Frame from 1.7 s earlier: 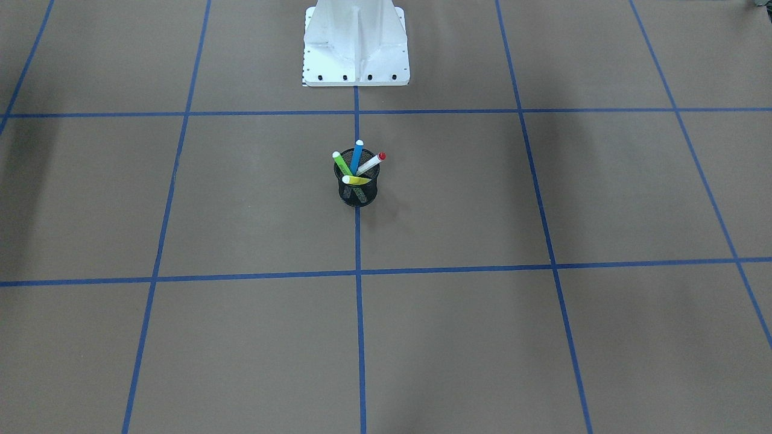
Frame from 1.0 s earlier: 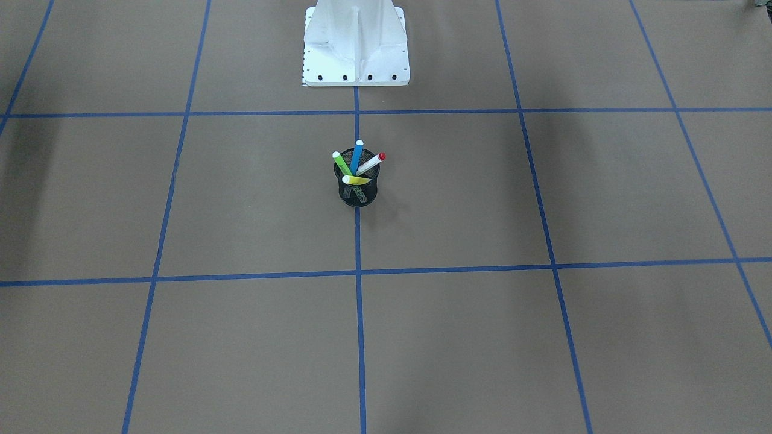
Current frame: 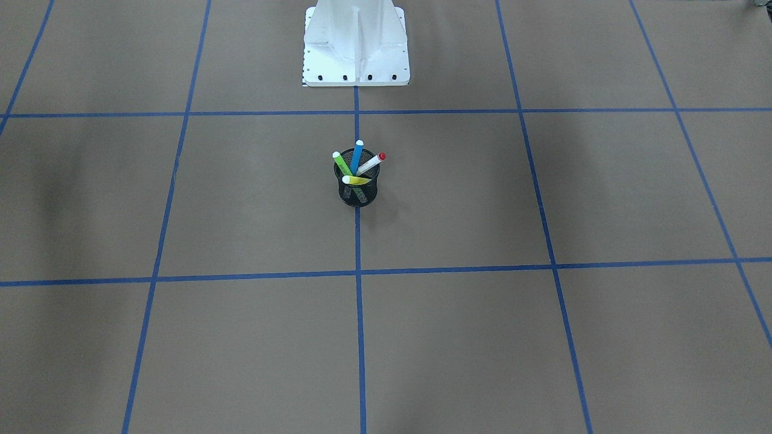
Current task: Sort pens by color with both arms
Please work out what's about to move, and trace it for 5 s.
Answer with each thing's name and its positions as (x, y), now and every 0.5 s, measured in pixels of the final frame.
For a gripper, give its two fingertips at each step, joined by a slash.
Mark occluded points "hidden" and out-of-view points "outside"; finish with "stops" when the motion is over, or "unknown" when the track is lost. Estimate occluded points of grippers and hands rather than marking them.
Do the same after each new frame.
robot's left gripper: outside outside outside/(734, 179) (760, 206)/(710, 183) stops
robot's right gripper: outside (97, 210)/(38, 233) (209, 193)/(155, 207) (297, 181)/(245, 186) (341, 159)/(293, 157) (359, 144)/(328, 139) (363, 142)/(337, 137) (368, 151)/(343, 147) (366, 153)/(344, 149) (364, 151)/(347, 148) (361, 146)/(353, 145)

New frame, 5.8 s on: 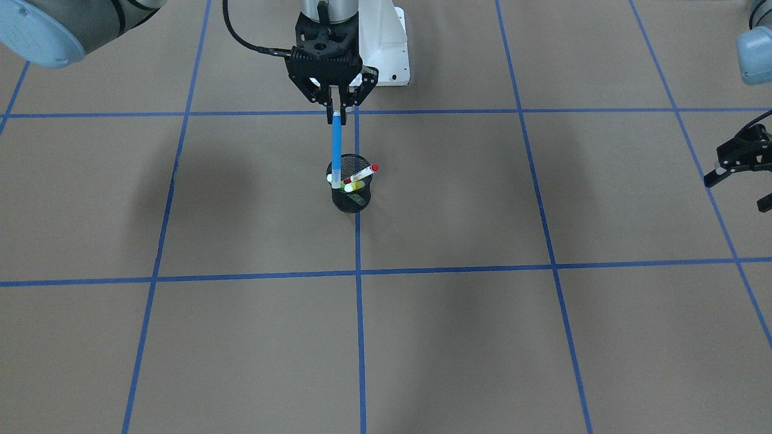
blue pen: (337, 149) (333, 207) (319, 251) (304, 292) (288, 334) (290, 341) stops
robot's left gripper: (757, 207)/(707, 184) (755, 208)/(706, 185) (751, 208)/(702, 185) (744, 209)/(695, 186) (742, 208)/(694, 185) (742, 208)/(693, 184) (721, 206)/(673, 186) (592, 193)/(546, 180) (480, 179)/(435, 170) (414, 181)/(376, 173) (388, 183)/(364, 178)
robot's right gripper: (342, 124)/(332, 123) (338, 173)/(327, 173) (329, 272)/(319, 272) (299, 323)/(289, 323) (291, 316)/(281, 317) (307, 311)/(273, 312) (300, 318)/(250, 321) (252, 311)/(200, 314) (176, 280)/(119, 287) (145, 271)/(88, 280) (145, 271)/(88, 281)

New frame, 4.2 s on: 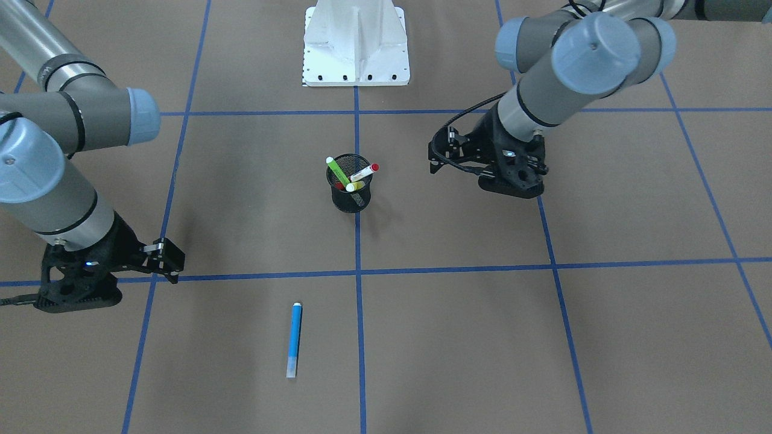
red and white marker: (357, 178) (357, 178) (357, 178) (357, 178) (356, 168) (355, 157) (356, 150) (364, 162) (360, 196) (345, 254) (330, 311)
robot's left gripper: (456, 176)/(411, 166) (401, 186)/(370, 179) (383, 179)/(362, 175) (374, 169)/(358, 165) (372, 165)/(359, 163) (364, 155)/(356, 153) (371, 137)/(363, 134) (385, 144)/(377, 141) (388, 171)/(380, 169) (376, 235)/(368, 234) (345, 298)/(336, 299)

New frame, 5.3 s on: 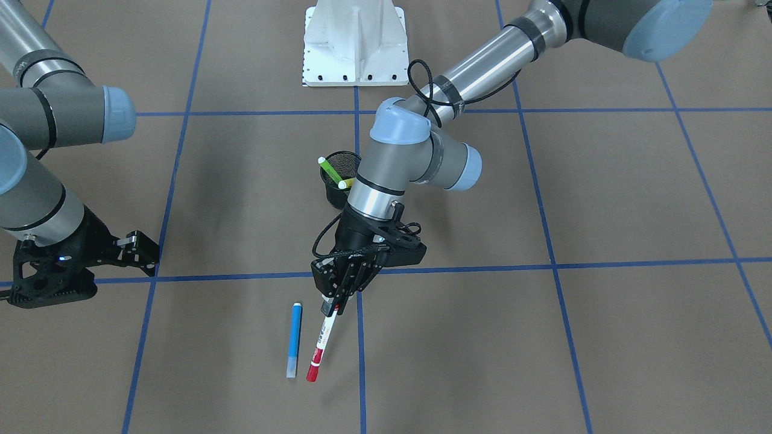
red and white marker: (322, 342) (316, 343) (310, 344) stops
robot's left gripper: (336, 312)/(328, 313) (337, 318)/(329, 320) (337, 320)/(329, 323) (341, 310)/(314, 318) (338, 289)/(294, 295) (377, 250)/(328, 253) (467, 205)/(416, 199) (534, 205)/(485, 189) (545, 207)/(497, 190) stops
robot's right gripper: (152, 272)/(95, 282) (153, 272)/(97, 281) (154, 272)/(97, 281) (154, 272)/(98, 281) (158, 271)/(102, 280) (186, 256)/(131, 263) (253, 210)/(203, 213) (315, 178)/(268, 179) (341, 161)/(297, 162) (342, 159)/(311, 166) (340, 162)/(316, 170)

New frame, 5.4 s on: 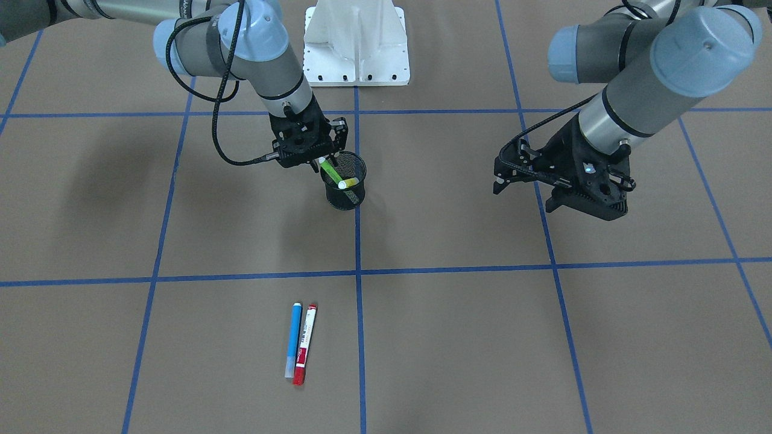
green pen: (338, 178) (337, 181) (335, 165) (333, 148) (336, 181) (340, 249) (343, 330) (343, 342) (342, 348) (338, 347) (334, 346)
robot's right gripper: (335, 164)/(317, 170) (330, 165)/(318, 170) (333, 160)/(324, 163) (330, 133)/(322, 136) (326, 135)/(316, 138) (342, 221)/(331, 221) (349, 304)/(338, 302) (351, 326)/(341, 324) (345, 324)/(336, 321) (345, 325)/(324, 320) (347, 329)/(298, 319)

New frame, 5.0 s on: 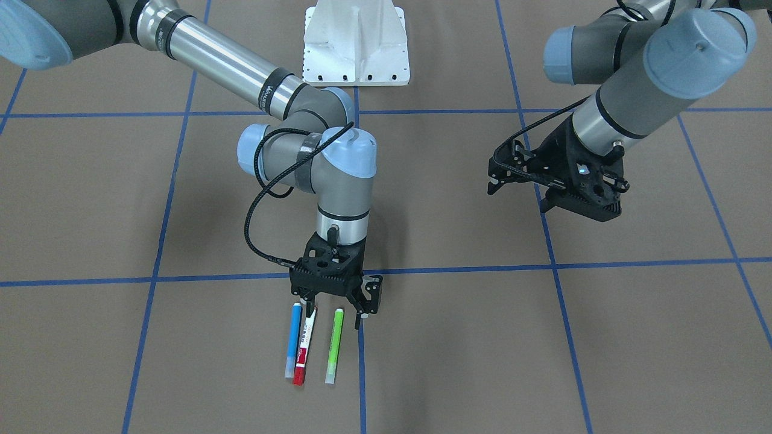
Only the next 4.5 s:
robot's left gripper: (533, 205)/(485, 190) (481, 184)/(432, 176) (429, 171)/(380, 168) (376, 183)/(327, 187) (354, 175)/(310, 184) (349, 174)/(310, 183) (342, 178)/(320, 183) (338, 176)/(320, 180) (332, 176)/(324, 178) (338, 174)/(314, 179)
robot's right gripper: (347, 329)/(298, 319) (277, 323)/(225, 322) (197, 309)/(144, 316) (142, 299)/(90, 310) (132, 298)/(79, 308) stops

